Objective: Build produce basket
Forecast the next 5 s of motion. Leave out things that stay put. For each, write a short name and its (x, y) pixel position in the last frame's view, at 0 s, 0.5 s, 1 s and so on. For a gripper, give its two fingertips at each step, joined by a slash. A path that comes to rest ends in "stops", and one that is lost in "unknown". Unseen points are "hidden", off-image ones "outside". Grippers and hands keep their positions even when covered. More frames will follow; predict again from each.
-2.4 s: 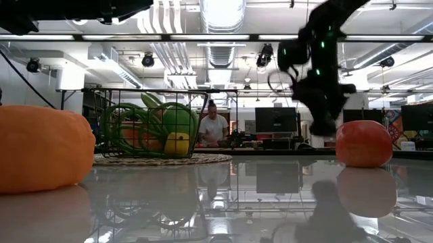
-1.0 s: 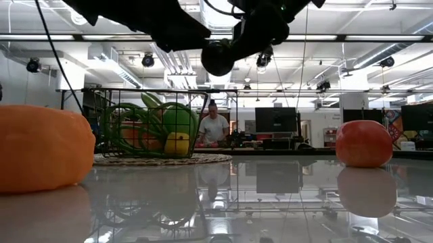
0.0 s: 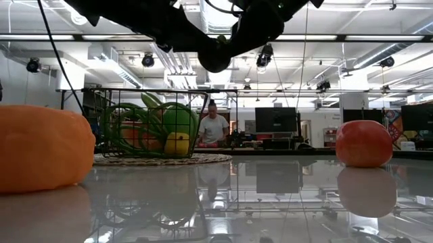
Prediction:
dark avocado: (214, 56) (189, 70) (153, 85) (139, 113) (135, 137) stops
red apple: (364, 144) (364, 144) (364, 144) (364, 144) (364, 144) (364, 144) (363, 144) (362, 144) (328, 116) (252, 48) (212, 54)
robot's left gripper: (210, 50)/(212, 46) (190, 66)/(192, 66) (145, 78)/(150, 79) (138, 96)/(145, 98) (144, 84)/(152, 85) (172, 30)/(172, 23) (175, 11)/(174, 3) (175, 12)/(174, 5) (174, 13)/(172, 10) outside outside
robot's right gripper: (218, 56)/(214, 57) (217, 43)/(215, 47) (220, 44)/(218, 48) (220, 46)/(218, 50) (224, 50)/(222, 55) (245, 55)/(239, 64) (358, 97)/(342, 103) (379, 139)/(357, 138) (358, 124)/(344, 127) (258, 30)/(256, 47) (188, 55)/(189, 63)

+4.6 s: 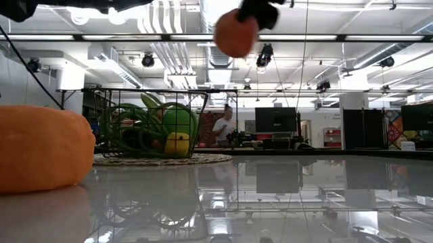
dark avocado: (135, 137) (135, 137) (135, 137) (135, 137) (134, 139) (133, 140) (132, 141) (130, 142) stops
red apple: (236, 34) (206, 59) (176, 84) (145, 109) (146, 111) (146, 113) (146, 116) (146, 122) (145, 129) stops
robot's right gripper: (242, 26)/(240, 42) (179, 66)/(181, 72) (151, 95)/(157, 97) (150, 103)/(156, 105) (149, 90)/(155, 91) (148, 100)/(150, 100) (145, 93)/(145, 93) (143, 107)/(143, 107) (143, 117)/(143, 117) (154, 94)/(154, 94) (221, 65)/(221, 65)

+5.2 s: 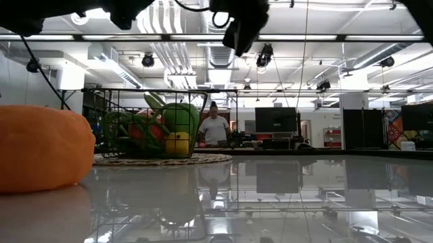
orange toy fruit: (37, 149) (37, 149) (37, 149) (37, 149) (37, 149) (37, 149) (37, 149) (40, 149) (45, 115) (104, 85) (152, 67)
robot's left gripper: outside outside (124, 67)/(107, 35) (74, 93)/(39, 57) (70, 100)/(23, 58) (53, 106)/outside (62, 131)/outside (66, 144)/(17, 129) (70, 118)/(30, 96) (138, 54)/(111, 43) (159, 63)/(153, 64)
robot's right gripper: (238, 58)/(238, 58) (247, 53)/(247, 53) (259, 43)/(259, 43) (259, 52)/(259, 52) (257, 50)/(257, 50) (257, 49)/(257, 49) (256, 48)/(256, 48) (255, 47)/(255, 47) (255, 47)/(255, 47) (256, 48)/(256, 48) (265, 57)/(265, 57)

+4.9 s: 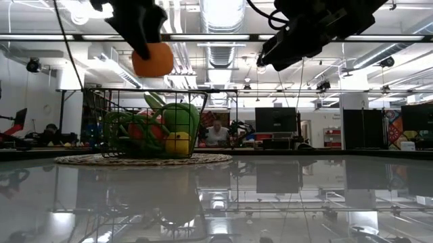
orange toy fruit: (152, 60) (148, 91) (143, 110) (148, 109) (152, 108) (149, 111) (145, 113) stops
robot's left gripper: (160, 58)/(148, 58) (145, 93)/(150, 94) (139, 108)/(143, 109) (139, 107)/(143, 109) (153, 105)/(160, 106) (155, 96)/(162, 97) (157, 71)/(164, 62) (116, 60)/(110, 23) outside outside outside
robot's right gripper: (265, 57)/(265, 57) (264, 55)/(264, 55) (264, 55)/(264, 55) (264, 55)/(264, 55) (265, 57)/(265, 57) (263, 53)/(263, 53) (263, 53)/(263, 53) (262, 52)/(261, 52) stops

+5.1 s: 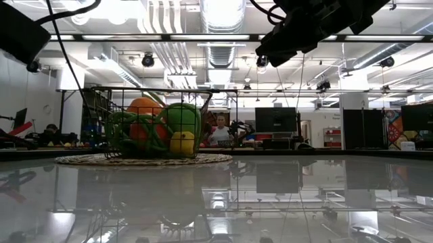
bunch of red grapes: hidden hidden (30, 84) (154, 43) (155, 68) (152, 93) (143, 105) stops
robot's left gripper: outside outside (23, 43)/(23, 42) (156, 15)/(156, 15) (163, 49)/(163, 49) (156, 75)/(156, 75) (132, 82)/(135, 83) (159, 72)/(161, 71) (164, 7)/(155, 6) (124, 21)/(119, 19) (108, 32)/(103, 30)
robot's right gripper: (260, 49)/(260, 49) (260, 49)/(260, 49) (260, 50)/(260, 50) (260, 50)/(260, 50) (260, 50)/(260, 50) (260, 50)/(260, 50) (260, 50)/(260, 50) (260, 50)/(260, 50) (257, 46)/(257, 46) (263, 60)/(263, 60) (298, 42)/(298, 42)

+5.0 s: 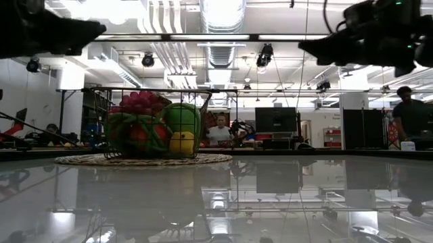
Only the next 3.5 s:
robot's left gripper: (108, 32)/(103, 30) (109, 37)/(104, 35) (111, 41)/(106, 39) (112, 46)/(107, 44) (113, 50)/(108, 49) stops
robot's right gripper: (298, 42)/(298, 42) (335, 15)/(335, 15) (340, 12)/(340, 12) (333, 74)/(333, 74) stops

